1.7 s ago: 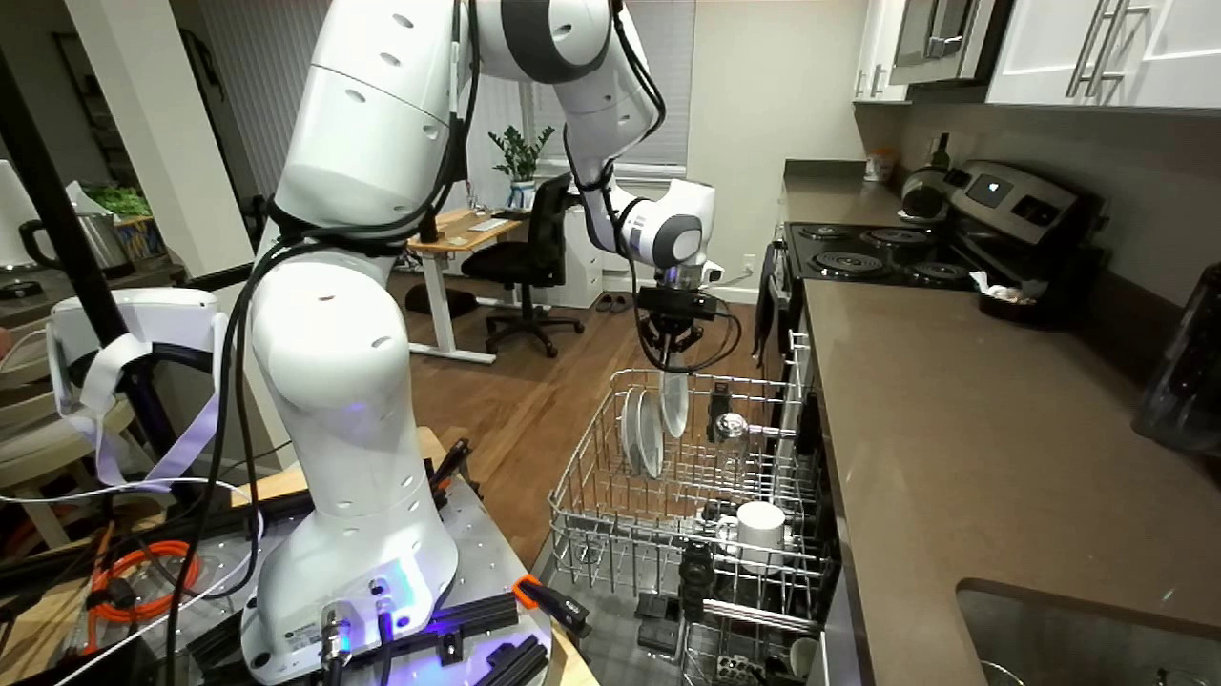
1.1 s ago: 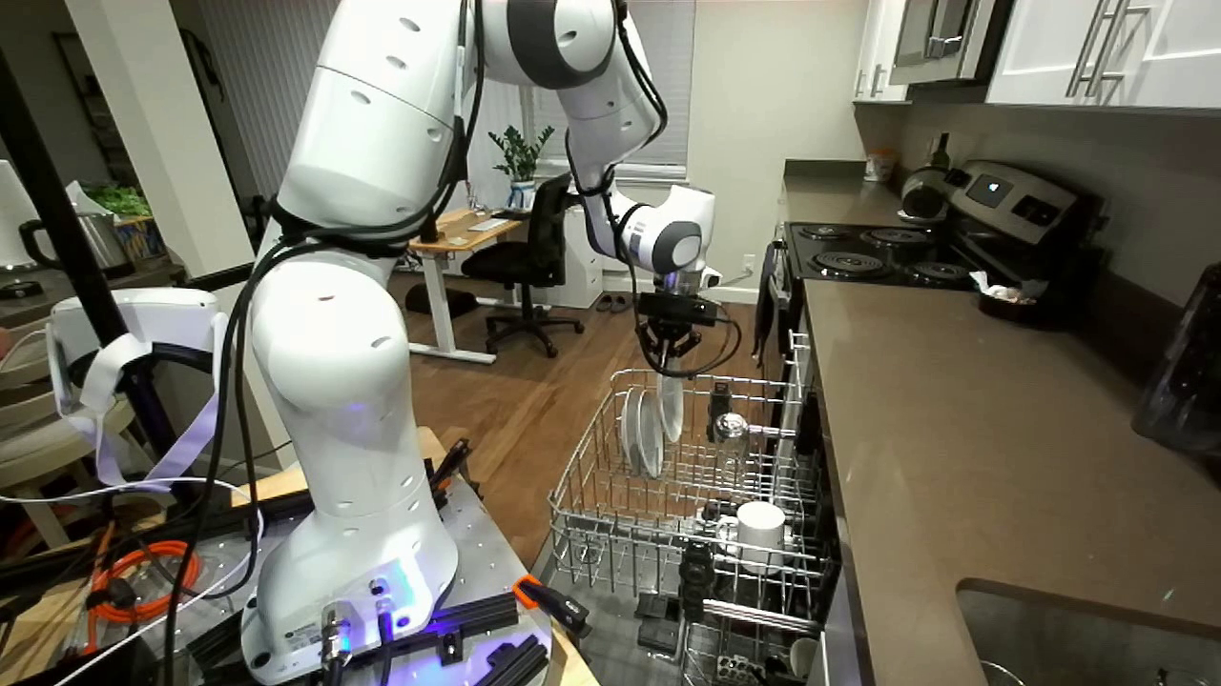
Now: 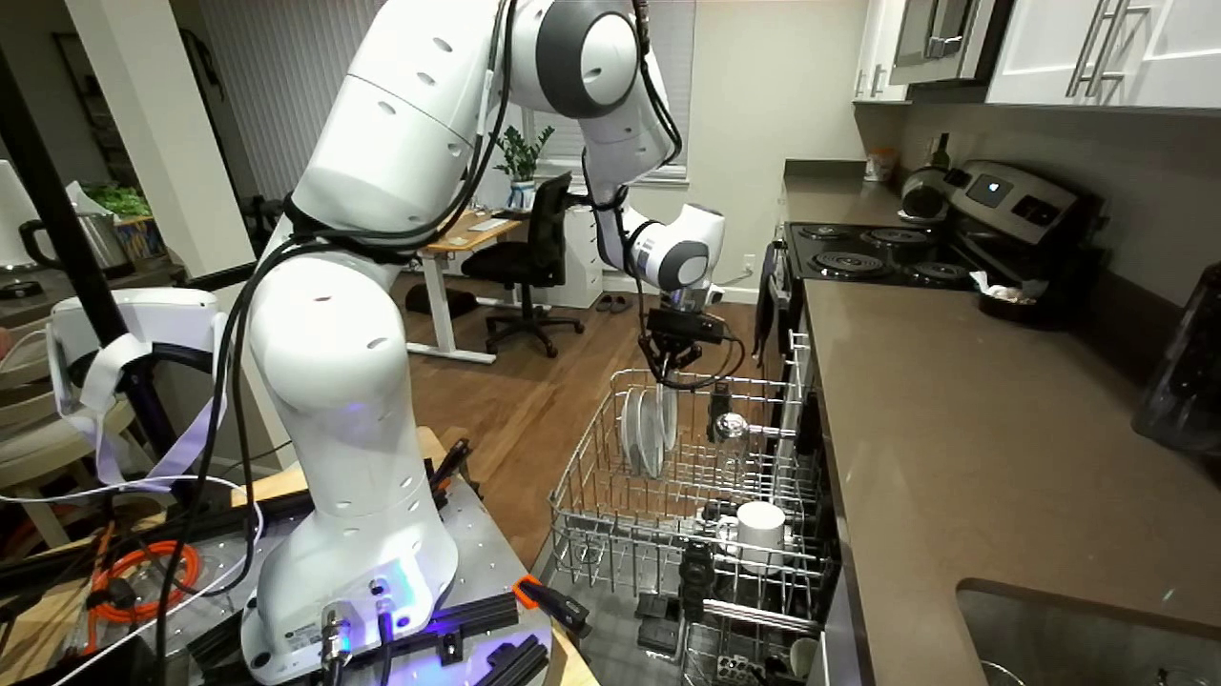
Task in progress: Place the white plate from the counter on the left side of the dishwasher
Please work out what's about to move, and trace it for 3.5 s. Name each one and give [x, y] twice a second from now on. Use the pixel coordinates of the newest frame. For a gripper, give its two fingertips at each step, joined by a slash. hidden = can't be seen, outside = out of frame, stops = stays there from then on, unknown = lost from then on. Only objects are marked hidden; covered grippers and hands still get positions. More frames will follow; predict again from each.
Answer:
white plate: [666, 412] [663, 422] [663, 431] stops
gripper: [662, 382]/[660, 382] [662, 392]/[659, 392] [664, 404]/[662, 404] [668, 412]/[665, 411] [667, 411]/[665, 410] [664, 414]/[644, 407] [678, 403]/[641, 391] [675, 383]/[637, 372]

